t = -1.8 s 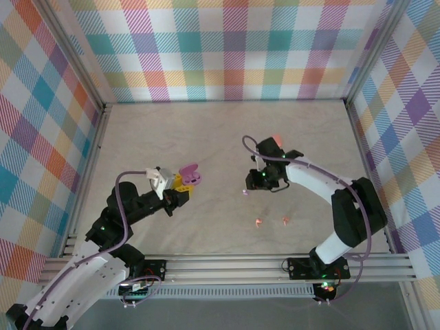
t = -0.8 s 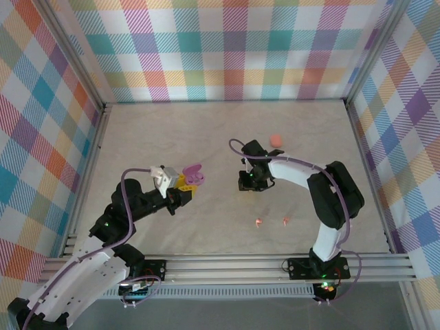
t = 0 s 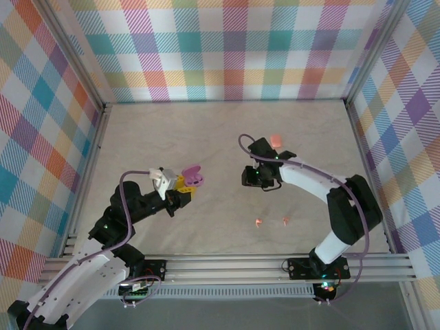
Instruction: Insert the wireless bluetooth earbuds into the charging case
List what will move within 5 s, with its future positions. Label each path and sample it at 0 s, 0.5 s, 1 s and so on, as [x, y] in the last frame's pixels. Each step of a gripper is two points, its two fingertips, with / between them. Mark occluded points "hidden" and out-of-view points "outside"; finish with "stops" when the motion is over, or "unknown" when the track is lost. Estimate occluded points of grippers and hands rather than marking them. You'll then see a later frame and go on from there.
purple earbud: hidden hidden hidden [246, 182] [246, 182] [246, 182] [246, 182] [246, 182] [245, 183] [246, 180] [249, 168]
robot's right gripper: [246, 182]/[253, 182] [248, 184]/[254, 188] [246, 182]/[252, 186] [244, 179]/[250, 181] [242, 170]/[248, 170] [242, 175]/[247, 175] [243, 178]/[248, 177] [245, 180]/[250, 180] [243, 182]/[247, 181] [245, 179]/[248, 179] [249, 162]/[251, 162]

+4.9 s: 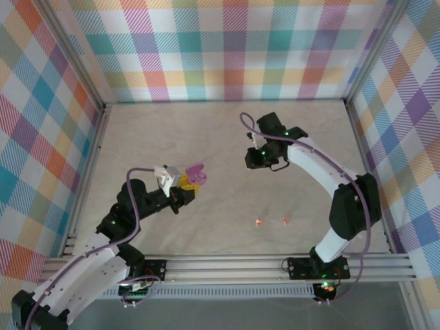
purple charging case: [196, 174] [203, 170] [208, 168] [213, 165] [217, 164] [217, 164] [216, 164] [214, 164] [212, 164] [210, 164] [211, 168]
purple earbud: [249, 168] hidden hidden hidden hidden hidden hidden hidden hidden [208, 168] [208, 172]
robot's left gripper: [193, 180]/[198, 185] [201, 175]/[205, 180] [208, 171]/[212, 176] [212, 171]/[216, 177] [214, 168]/[218, 174] [214, 167]/[218, 173] [213, 168]/[217, 174] [212, 170]/[216, 176] [211, 170]/[215, 176] [208, 169]/[212, 175] [207, 174]/[211, 181]
robot's right gripper: [248, 165]/[251, 164] [249, 154]/[252, 154] [240, 154]/[243, 154] [224, 166]/[226, 165] [220, 167]/[223, 166] [217, 165]/[220, 165] [214, 165]/[217, 164] [209, 168]/[215, 167] [211, 165]/[218, 163] [227, 142]/[236, 141] [215, 149]/[222, 148]

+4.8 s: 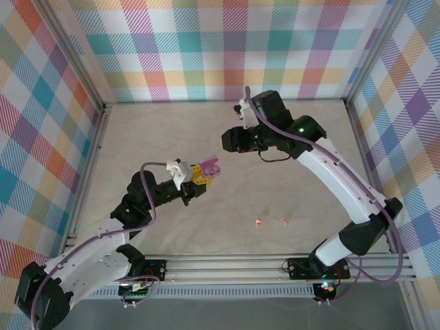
purple charging case: [210, 167] [212, 170] [214, 172] [212, 167] [214, 165] [215, 166] [216, 164] [217, 159] [217, 156] [210, 156] [203, 157]
robot's left gripper: [207, 172]/[211, 178] [208, 174]/[212, 181] [211, 173]/[214, 179] [208, 169]/[212, 175] [210, 167]/[214, 173] [210, 168]/[214, 173] [211, 164]/[215, 170] [216, 159]/[220, 165] [216, 157]/[220, 162] [212, 157]/[218, 165] [193, 157]/[210, 174]
robot's right gripper: [223, 143]/[231, 142] [211, 152]/[217, 151] [212, 163]/[218, 163] [226, 160]/[233, 163] [218, 157]/[223, 162] [217, 158]/[223, 165] [220, 160]/[227, 167] [220, 156]/[224, 164] [217, 153]/[220, 159] [215, 153]/[217, 158] [206, 143]/[208, 146]

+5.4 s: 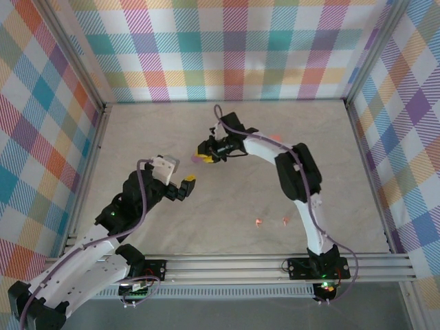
coral pink charging case: [276, 141] [276, 141] [276, 141] [276, 141] [276, 141] [276, 141] [276, 141] [277, 141] [273, 147] [262, 147] [243, 152]
robot's left gripper: [168, 162]/[192, 175] [156, 167]/[182, 174] [164, 166]/[189, 172] [173, 165]/[197, 173] [183, 168]/[205, 175] [194, 164]/[215, 170] [195, 165]/[216, 170] [194, 166]/[216, 171] [193, 166]/[213, 172] [201, 161]/[217, 168] [215, 159]/[229, 166]
robot's right gripper: [196, 156]/[200, 158] [191, 160]/[196, 163] [196, 159]/[205, 162] [218, 140]/[229, 141] [263, 141]/[275, 144] [264, 135]/[276, 138] [274, 136]/[287, 138] [271, 140]/[283, 142] [269, 145]/[278, 147] [258, 143]/[264, 148] [240, 145]/[246, 151]

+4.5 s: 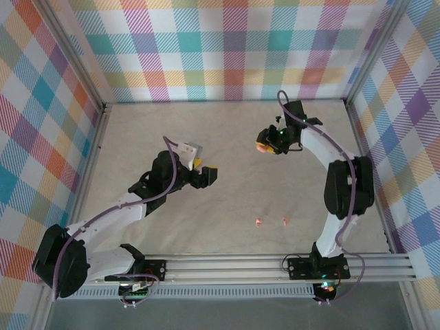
coral pink charging case: [262, 147] [243, 152] [239, 146] [235, 147] [234, 147] [232, 152] [234, 161] [235, 168] [232, 168] [227, 166] [227, 166]
robot's left gripper: [201, 161]/[216, 168] [215, 159]/[228, 166] [227, 154]/[239, 160] [234, 147]/[244, 152] [239, 149]/[243, 151] [230, 156]/[233, 160] [232, 169]/[233, 174] [232, 172]/[233, 176] [232, 173]/[232, 177] [221, 162]/[226, 176] [215, 160]/[221, 175]
robot's right gripper: [258, 143]/[265, 148] [240, 145]/[246, 151] [236, 139]/[241, 146] [234, 143]/[239, 149] [233, 142]/[240, 151] [246, 121]/[256, 119] [243, 169]/[244, 158] [239, 177]/[238, 163] [235, 175]/[234, 170] [230, 171]/[229, 168] [230, 169]/[229, 165]

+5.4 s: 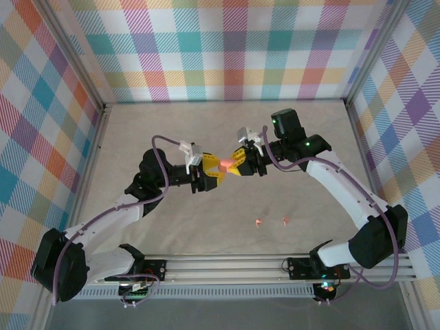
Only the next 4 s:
coral pink charging case: [227, 165] [227, 165] [227, 164] [227, 167] [229, 168] [229, 168] [228, 168] [225, 170] [222, 173]
robot's left gripper: [221, 163]/[224, 175] [225, 163]/[227, 173] [227, 166]/[228, 170] [225, 168]/[226, 172] [226, 168]/[226, 172] [226, 166]/[227, 170] [226, 171]/[226, 174] [222, 173]/[224, 176] [219, 175]/[220, 178]
robot's right gripper: [230, 168]/[229, 165] [230, 169]/[230, 165] [230, 168]/[229, 165] [231, 167]/[231, 158] [233, 172]/[234, 159] [231, 165]/[234, 155] [234, 151]/[238, 142] [247, 151]/[256, 145] [263, 197]/[271, 200]

